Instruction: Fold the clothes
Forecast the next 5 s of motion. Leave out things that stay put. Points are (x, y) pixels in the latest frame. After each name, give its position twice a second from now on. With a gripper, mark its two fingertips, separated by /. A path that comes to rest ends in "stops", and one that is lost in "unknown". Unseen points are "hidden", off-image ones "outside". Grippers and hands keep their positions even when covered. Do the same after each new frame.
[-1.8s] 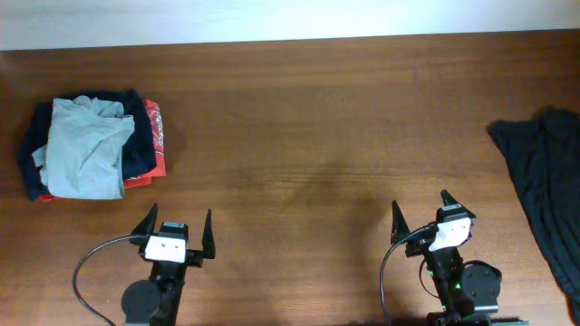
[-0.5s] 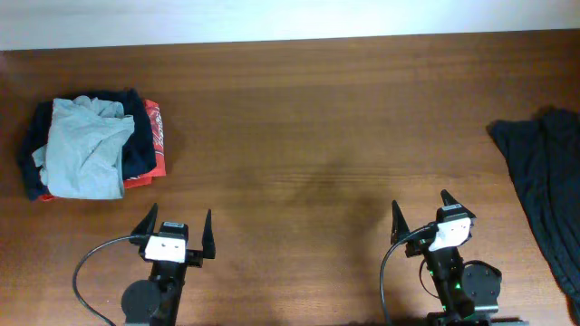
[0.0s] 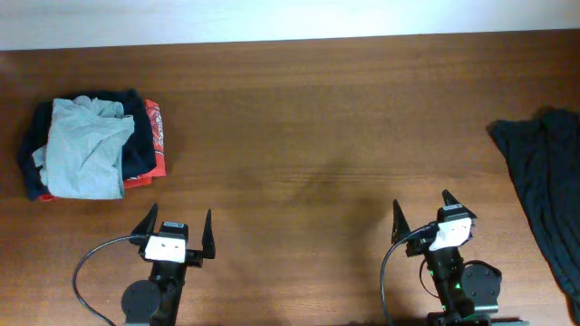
dark green T-shirt: (555, 195) (555, 195) hidden (555, 195) (555, 195) (555, 195) (555, 195) (555, 195) (484, 179) (401, 160) (383, 158)
robot's left gripper: (155, 207)/(206, 211) (161, 203)/(212, 209) (175, 105)/(225, 115) (183, 69)/(229, 74) (183, 73)/(229, 78) (201, 81)/(244, 86) (201, 73)/(244, 79) (202, 70)/(243, 75) (197, 63)/(239, 69) (170, 64)/(213, 66) (172, 66)/(214, 68)
robot's right gripper: (397, 201)/(444, 192) (405, 196)/(452, 191) (436, 118)/(491, 120) (419, 62)/(472, 64) (498, 97)/(540, 122) (492, 114)/(524, 131) (487, 125)/(516, 137) (501, 137)/(501, 137) (443, 126)/(443, 126) (307, 137)/(308, 137) (339, 85)/(379, 83)

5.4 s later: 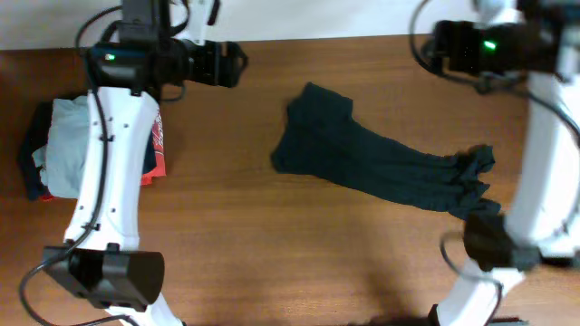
dark green T-shirt: (379, 158) (379, 158) (379, 158) (379, 158) (378, 157) (372, 151) (361, 140) (361, 140) (361, 140) (375, 127) (408, 126)
robot's left gripper: (203, 51)/(247, 59) (292, 52)/(328, 72) (292, 71)/(325, 89) (284, 83)/(318, 98) (289, 100)/(314, 112) (304, 73)/(306, 74) (293, 71)/(295, 72) (292, 72)/(294, 73) (292, 72)/(294, 73) (287, 63)/(290, 64) (225, 22)/(244, 27)
robot's right gripper: (424, 55)/(470, 61) (463, 126)/(507, 141) (473, 131)/(514, 149) (469, 130)/(510, 147) (459, 141)/(498, 157) (459, 140)/(497, 156) (437, 147)/(469, 158) (439, 141)/(464, 150) (440, 148)/(452, 153) (464, 121)/(464, 121) (501, 81)/(501, 81)

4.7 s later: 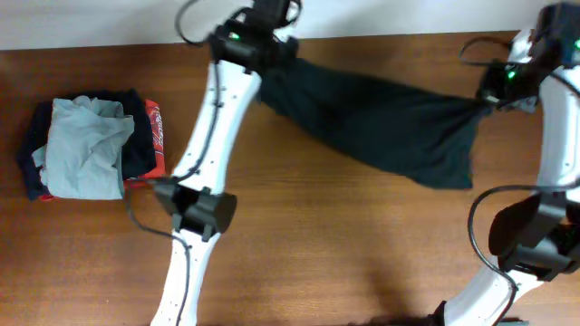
dark green T-shirt: (382, 120) (426, 130) (431, 139) (434, 141) (435, 141) (435, 141) (435, 141) (436, 142) (414, 115) (382, 109) (345, 122)
robot's left gripper: (268, 46)/(270, 47) (215, 19)/(236, 24) (268, 53)/(290, 60) (327, 95)/(349, 107) (332, 104)/(355, 115) (348, 119)/(369, 128) (347, 120)/(366, 129) (366, 128)/(370, 130) (327, 68)/(327, 68) outside (233, 37)/(233, 37)
robot's right gripper: (485, 95)/(485, 95) (511, 79)/(511, 79) (515, 81)/(515, 81) (515, 81)/(515, 81) (515, 81)/(515, 81) (514, 82)/(515, 82) (514, 82)/(515, 82) (514, 83)/(515, 83) (514, 83)/(515, 83) (503, 82)/(503, 82) (490, 96)/(491, 96)

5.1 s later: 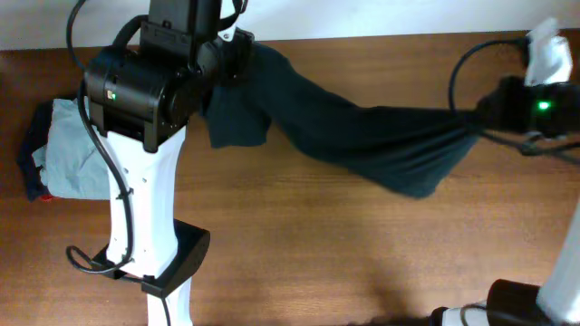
dark green T-shirt: (338, 124) (332, 135) (325, 145) (335, 155) (356, 167) (364, 172) (364, 172) (364, 170) (362, 161) (367, 161) (370, 161)
robot's left gripper: (233, 41)/(233, 41) (223, 55)/(223, 55) (219, 82)/(219, 82) (219, 83)/(229, 83) (241, 73)/(267, 78) (273, 108)/(291, 115) (274, 117)/(291, 124) (280, 123)/(283, 125) (278, 85)/(278, 85) (271, 77)/(274, 79) (267, 91)/(275, 94)
robot's right gripper: (477, 109)/(478, 109) (461, 116)/(461, 116) (460, 139)/(460, 139) (466, 144)/(466, 144) stops

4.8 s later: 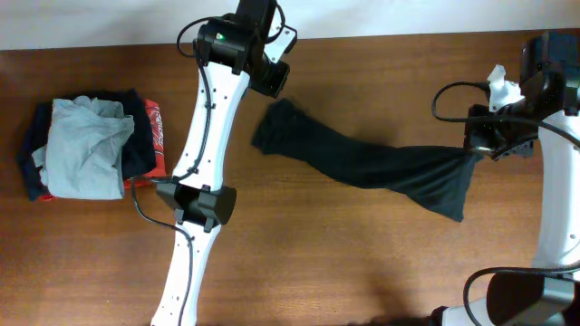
dark green T-shirt: (370, 161) (370, 161) (370, 161) (370, 161) (370, 161) (370, 161) (370, 161) (367, 159) (358, 142) (344, 136) (332, 144)
robot's left gripper: (270, 80)/(273, 81) (265, 120)/(273, 122) (274, 125)/(288, 132) (278, 128)/(292, 134) (282, 127)/(289, 130) (276, 126)/(286, 131) (281, 127)/(282, 128) (279, 129)/(279, 129) (261, 63)/(261, 63) (220, 41)/(220, 41) (213, 56)/(213, 56)
robot's right gripper: (467, 145)/(467, 146) (467, 146)/(467, 146) (467, 146)/(467, 146) (467, 146)/(467, 146) (466, 146)/(467, 146) (466, 147)/(467, 147) (466, 148)/(467, 148) (466, 148)/(467, 148) (478, 132)/(478, 132) (494, 119)/(494, 119) (483, 120)/(483, 120)

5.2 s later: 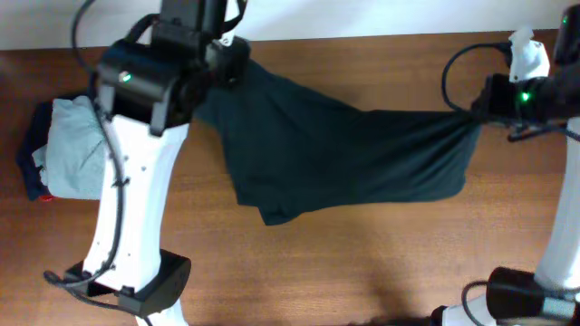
dark green T-shirt: (332, 147) (337, 136) (337, 137) (337, 137) (337, 137) (337, 137) (337, 137) (337, 137) (329, 147) (317, 161) (317, 161)
robot's left gripper: (222, 48)/(222, 48) (250, 44)/(250, 44) (247, 47)/(285, 57) (240, 69)/(284, 81) (226, 101)/(275, 111) (231, 142)/(278, 147) (278, 198)/(297, 207) (284, 196)/(298, 204) (267, 221)/(267, 221) (252, 218)/(252, 218) (255, 214)/(255, 214)
robot's right gripper: (473, 109)/(473, 109) (450, 89)/(450, 89) (425, 68)/(457, 73) (425, 86)/(464, 96) (454, 87)/(502, 100) (447, 150)/(493, 167) (456, 164)/(496, 184) (455, 163)/(495, 182) (455, 161)/(494, 180) (442, 188)/(470, 204) (422, 185)/(444, 197)

